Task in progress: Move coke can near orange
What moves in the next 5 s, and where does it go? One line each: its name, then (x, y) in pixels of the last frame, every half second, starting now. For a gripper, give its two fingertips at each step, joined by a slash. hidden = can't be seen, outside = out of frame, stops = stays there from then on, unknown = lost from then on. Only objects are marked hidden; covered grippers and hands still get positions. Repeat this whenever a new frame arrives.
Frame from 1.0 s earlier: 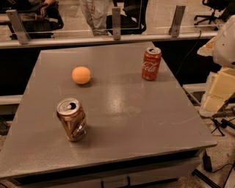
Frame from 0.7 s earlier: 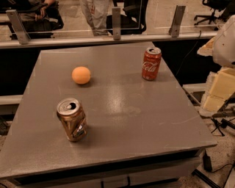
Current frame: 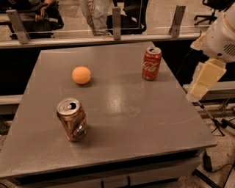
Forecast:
red Coca-Cola can: (152, 64) (152, 64) (152, 64) (152, 64) (152, 64) (149, 61) (144, 58) (136, 56) (123, 55) (114, 57) (109, 60)
robot gripper: (190, 98)/(191, 46) (176, 83)/(184, 41) (163, 76)/(174, 41) (153, 72)/(164, 44) (146, 71)/(153, 50) (142, 65)/(145, 55) (136, 61)/(140, 52) (128, 58)/(132, 49) (115, 57)/(120, 48) (106, 59)/(111, 50) (101, 62)/(106, 53)

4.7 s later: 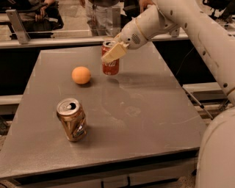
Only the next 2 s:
red Coca-Cola can: (111, 58) (108, 61) (105, 65) (104, 68) (105, 71)
robot gripper: (104, 60)/(108, 51) (100, 63)/(105, 54) (97, 66)/(102, 57) (97, 72)/(101, 58) (98, 77)/(100, 52)

